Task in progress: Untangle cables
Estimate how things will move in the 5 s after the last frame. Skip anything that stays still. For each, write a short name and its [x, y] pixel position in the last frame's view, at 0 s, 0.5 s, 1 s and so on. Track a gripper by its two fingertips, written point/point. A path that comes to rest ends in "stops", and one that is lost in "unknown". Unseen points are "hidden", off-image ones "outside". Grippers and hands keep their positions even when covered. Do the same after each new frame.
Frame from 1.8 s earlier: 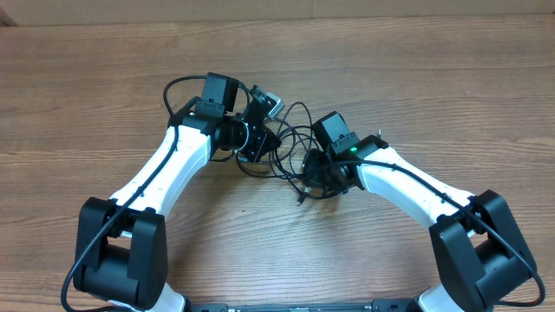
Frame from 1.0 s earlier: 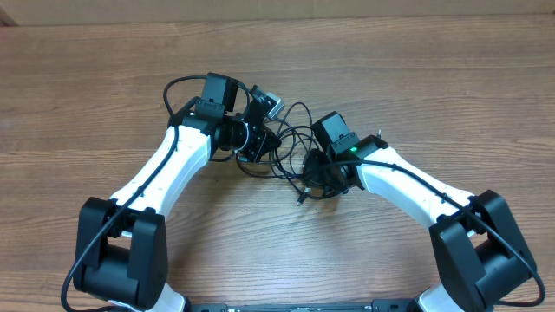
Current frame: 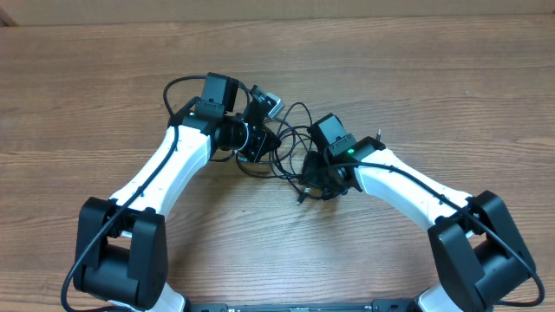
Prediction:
robot's right gripper: [311, 180]/[311, 180] [302, 149]/[302, 149] [307, 167]/[312, 169] [302, 180]/[313, 184] [300, 188]/[305, 189] [303, 187]/[304, 187] [310, 161]/[310, 161] [306, 148]/[306, 148] stops

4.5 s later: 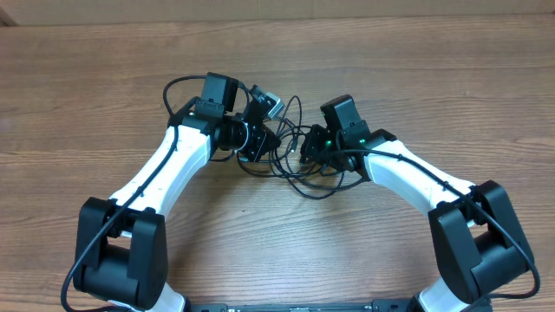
thin black cable: [300, 151] [300, 151] [300, 151] [300, 151] [300, 151] [300, 151] [300, 153] [302, 156] [305, 161] stops
robot's left gripper: [278, 142]/[278, 143] [278, 142]/[278, 143] [278, 142]/[278, 143] [278, 142]/[278, 143] [278, 142]/[278, 143] [278, 142]/[278, 143] [278, 142]/[278, 142] [278, 142]/[278, 142] [264, 133]/[290, 150] [257, 132]/[284, 145] [282, 158]/[285, 159]
robot's right gripper: [305, 149]/[305, 149] [305, 149]/[305, 149] [305, 148]/[305, 148] [305, 148]/[305, 149] [305, 149]/[305, 149] [306, 147]/[306, 147] [298, 140]/[314, 148] [295, 129]/[326, 141] [330, 149]/[365, 166] [332, 143]/[367, 160] [344, 140]/[379, 159]

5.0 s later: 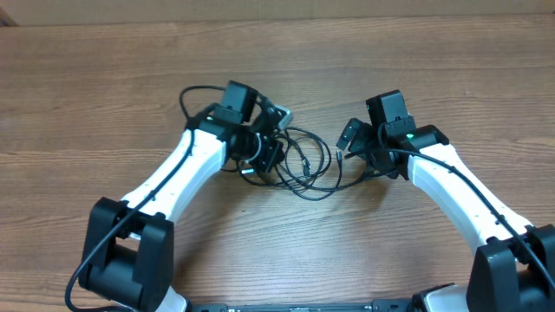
thick black cable: [291, 162] [291, 162] [291, 162] [291, 162] [291, 162] [291, 162] [289, 159] [285, 155] [285, 159] stops
robot's left gripper: [282, 158]/[285, 159] [307, 142]/[313, 144] [305, 132]/[316, 132] [301, 134]/[313, 130] [307, 132]/[318, 128] [311, 134]/[319, 131] [322, 124]/[322, 124] [305, 122]/[305, 122] [307, 132]/[307, 132] [290, 128]/[290, 128] [286, 125]/[286, 125]
robot's right gripper: [344, 140]/[379, 159] [381, 137]/[413, 163] [381, 137]/[413, 163] [381, 137]/[413, 163] [381, 137]/[413, 163] [381, 137]/[413, 163] [381, 137]/[413, 163] [381, 137]/[413, 163] [374, 140]/[405, 166] [326, 145]/[340, 157] [295, 138]/[310, 153]

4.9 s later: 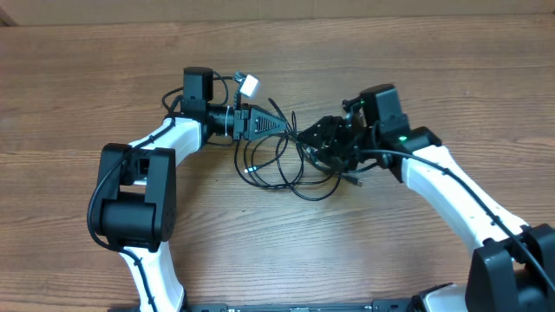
robot's right gripper: [299, 139]/[314, 153] [298, 132]/[316, 147] [298, 129]/[316, 145] [321, 160]/[340, 172] [313, 149]/[337, 156] [294, 170]/[315, 166] [290, 149]/[305, 142] [288, 142]/[302, 136] [289, 144]/[289, 144] [284, 144]/[284, 144] [281, 145]/[281, 145]

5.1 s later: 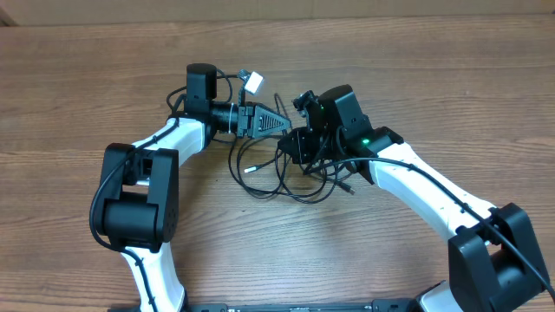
thick black cable: [277, 160] [277, 160] [277, 159] [278, 149] [280, 138] [281, 130] [277, 141] [272, 152] [271, 160] [272, 166] [272, 166]
thin black cable: [301, 163] [301, 163] [300, 162] [300, 157] [300, 153] [300, 149] [301, 151] [301, 153] [300, 152] [297, 151] [296, 156]
robot's left gripper: [290, 124]/[290, 124] [290, 123]/[290, 124] [281, 119]/[281, 119] [280, 118]/[280, 118] [280, 90]/[280, 90] [251, 42]/[251, 42] [216, 1]/[216, 1] outside [173, 64]/[173, 64] [188, 123]/[188, 123] [195, 156]/[196, 155]
robot's right gripper: [282, 145]/[282, 145] [283, 149]/[293, 147] [289, 157]/[300, 155] [308, 169]/[311, 170] [317, 172]/[317, 172] [321, 172]/[321, 172] [343, 167]/[343, 167] [373, 166]/[373, 166] [377, 165]/[377, 165] stops

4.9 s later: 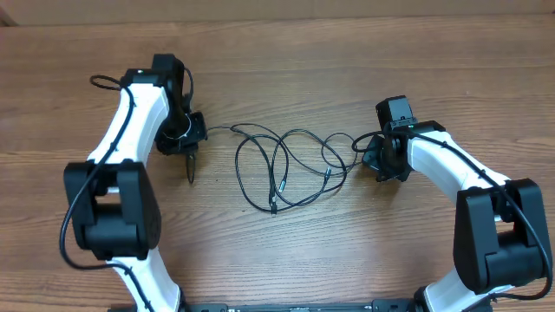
robot's left gripper: [195, 152]/[195, 152] [192, 157]/[210, 152] [195, 156]/[215, 150] [206, 154]/[224, 149] [207, 154]/[224, 147] [199, 139]/[215, 131] [188, 148]/[211, 140] [195, 151]/[219, 146] [202, 164]/[223, 160] [207, 166]/[207, 166] [199, 164]/[200, 164]
robot's right gripper: [376, 165]/[379, 167] [352, 122]/[373, 129] [291, 129]/[315, 131] [256, 150]/[280, 145] [277, 162]/[277, 162] [309, 185]/[310, 184] [267, 166]/[288, 159] [243, 170]/[251, 164] [252, 169]/[252, 169] [271, 168]/[271, 168] [318, 177]/[318, 177]

